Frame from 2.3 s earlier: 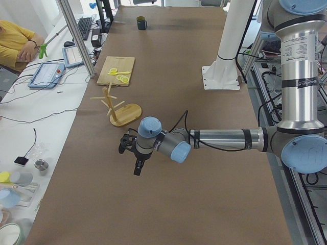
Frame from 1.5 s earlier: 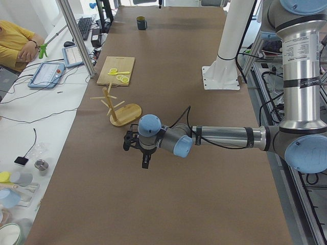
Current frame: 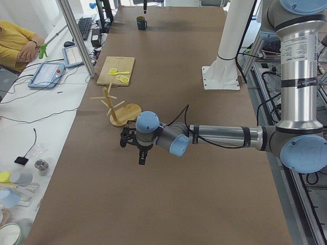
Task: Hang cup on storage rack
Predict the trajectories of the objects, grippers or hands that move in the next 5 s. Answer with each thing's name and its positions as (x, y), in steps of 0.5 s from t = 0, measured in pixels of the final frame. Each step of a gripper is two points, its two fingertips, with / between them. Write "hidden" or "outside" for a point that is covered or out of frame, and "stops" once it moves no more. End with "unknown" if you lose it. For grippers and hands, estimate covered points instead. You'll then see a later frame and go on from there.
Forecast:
dark blue-gray mug with yellow interior: (142, 23) (142, 23) (142, 23) (142, 23) (140, 22) (139, 20) (141, 26) (144, 34) (155, 54) (165, 70) (168, 73)
robot's left gripper: (142, 161)/(145, 144) (141, 159)/(144, 143) (141, 159)/(144, 143) (141, 160)/(144, 143) (141, 160)/(144, 143) (141, 159)/(144, 143) (141, 158)/(144, 141) (141, 157)/(144, 141) (139, 156)/(143, 140) (139, 156)/(143, 140) (138, 153)/(142, 137)
robot's right gripper: (145, 13)/(146, 9) (143, 18)/(144, 14) (143, 19)/(144, 16) (143, 19)/(144, 17) (143, 19)/(143, 19) (139, 16)/(139, 16) (140, 20)/(140, 20) (149, 38)/(149, 38) (162, 58)/(162, 58) (169, 67)/(170, 67) (171, 68)/(173, 67)

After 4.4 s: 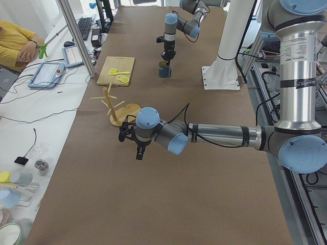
dark blue-gray mug with yellow interior: (165, 70) (167, 73) stops
robot's left gripper: (139, 156)/(143, 140) (138, 155)/(142, 138) (136, 132)/(140, 117) (147, 104)/(153, 92) (160, 86)/(167, 77) (173, 83)/(180, 75) (176, 83)/(183, 75) (175, 80)/(182, 74) (170, 79)/(177, 74) (170, 80)/(176, 75) (171, 78)/(175, 74)
robot's right gripper: (168, 66)/(169, 66) (171, 69)/(173, 68) (161, 52)/(168, 50) (151, 31)/(158, 29) (149, 22)/(154, 18) (147, 18)/(150, 13) stops

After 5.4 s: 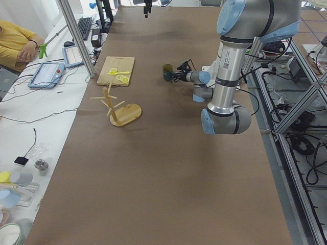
dark blue-gray mug with yellow interior: (168, 73) (150, 69) (131, 65) (117, 63) (114, 68) (112, 73) (110, 77) (109, 80) (109, 83) (111, 86) (111, 87)
robot's left gripper: (172, 76)/(173, 75) (165, 71)/(166, 69) (144, 64)/(144, 62) (122, 66)/(120, 63) (114, 73)/(112, 71) (117, 74)/(114, 73) (116, 75)/(113, 74) (115, 80)/(112, 79) (115, 84)/(112, 83) (118, 86)/(112, 83) (124, 92)/(115, 86)

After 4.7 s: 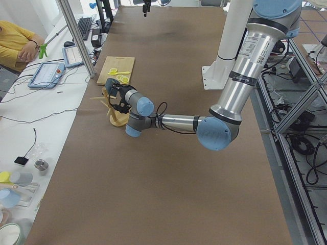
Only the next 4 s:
robot's left gripper: (120, 86)/(112, 82) (127, 98)/(117, 91) (129, 114)/(122, 101) (125, 134)/(125, 117) (110, 163)/(114, 145) (113, 187)/(119, 169) (132, 174)/(135, 157) (147, 170)/(149, 153) (149, 178)/(151, 161)
robot's right gripper: (145, 17)/(148, 12) (145, 17)/(148, 12) (145, 17)/(148, 12) (144, 16)/(147, 11) (146, 9)/(147, 4) (150, 8)/(151, 3) (151, 9)/(152, 4) (153, 10)/(154, 5) (155, 10)/(156, 6)

